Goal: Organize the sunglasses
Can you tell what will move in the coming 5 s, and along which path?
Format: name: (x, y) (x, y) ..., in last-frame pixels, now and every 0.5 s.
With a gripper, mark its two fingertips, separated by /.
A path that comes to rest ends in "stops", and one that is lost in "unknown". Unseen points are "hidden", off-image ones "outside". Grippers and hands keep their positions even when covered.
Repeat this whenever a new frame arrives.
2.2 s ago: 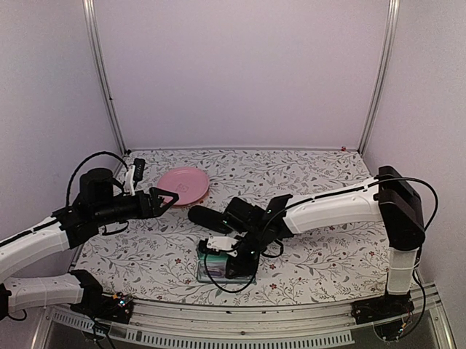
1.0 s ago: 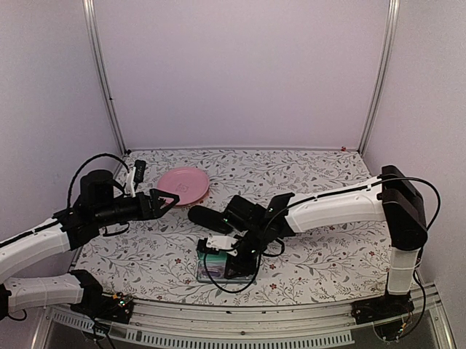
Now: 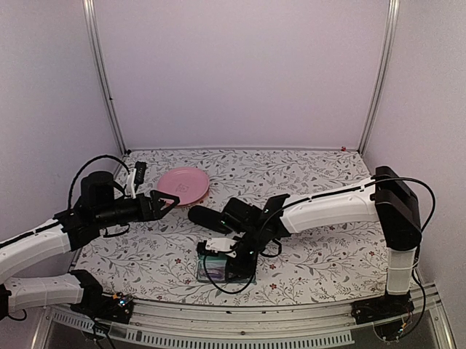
robot's right gripper: (228, 279)/(229, 268) (228, 277)/(230, 265) (228, 273)/(230, 261) (226, 280)/(230, 257) (220, 283)/(226, 254) (224, 286)/(229, 257) (223, 285)/(227, 259) (222, 283)/(226, 262) (222, 284)/(225, 263) (223, 286)/(227, 262) (222, 286)/(225, 266)

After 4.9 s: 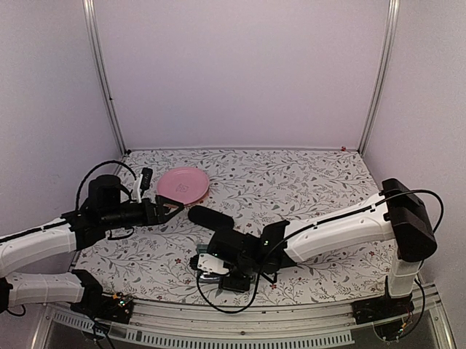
robot's left gripper: (169, 210)/(183, 206) (169, 209)/(183, 205) (175, 215)/(191, 217) (175, 243)/(194, 252) (179, 271)/(200, 287) (190, 273)/(206, 289) (195, 270)/(208, 284) (199, 264)/(212, 276) (202, 264)/(213, 274) (203, 264)/(215, 274) (206, 264)/(218, 272)
robot's right gripper: (222, 286)/(225, 266) (223, 286)/(226, 264) (223, 269)/(232, 244) (238, 240)/(250, 225) (236, 253)/(247, 242) (236, 252)/(245, 244) (236, 250)/(242, 244) (236, 248)/(241, 244) (237, 248)/(241, 245) (236, 250)/(239, 247) (233, 270)/(235, 267)

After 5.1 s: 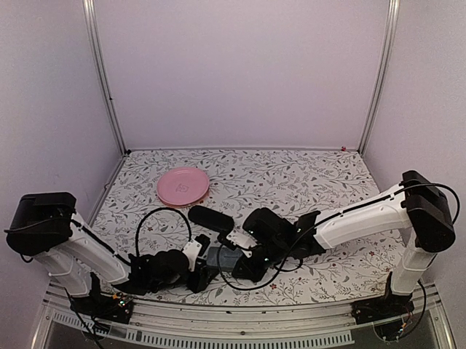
blue-grey glasses case with green lining: (231, 261) (230, 260) (231, 260) (232, 260) (230, 258) (246, 240) (270, 216) (267, 218) (267, 222) stops
robot's left gripper: (206, 264)/(218, 272) (204, 268)/(219, 280) (194, 261)/(213, 276) (187, 249)/(206, 262) (183, 243)/(202, 254) (176, 227)/(197, 234) (170, 221)/(193, 226) (166, 218)/(190, 223) (161, 214)/(185, 219) (143, 190)/(169, 192) (120, 166)/(144, 164)
robot's right gripper: (233, 275)/(235, 272) (231, 266)/(239, 257) (244, 269)/(262, 247) (245, 273)/(259, 248) (247, 271)/(256, 251) (261, 263)/(272, 243) (277, 230)/(293, 219) (269, 232)/(287, 223) (264, 233)/(288, 220) (293, 196)/(319, 189) (333, 163)/(359, 165)

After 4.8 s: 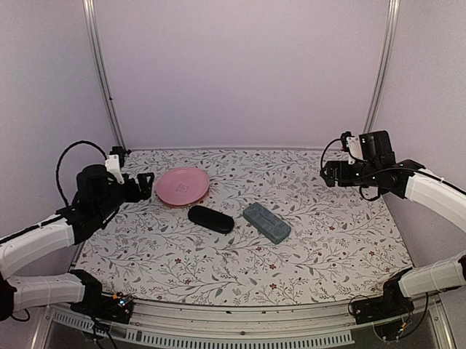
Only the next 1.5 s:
robot's left gripper: (128, 176)/(153, 175) (113, 159)/(137, 155) (109, 153)/(134, 153) (115, 152)/(141, 155)
robot's right gripper: (320, 173)/(346, 172) (340, 158)/(366, 161) (345, 157)/(371, 160) (346, 156)/(372, 159)

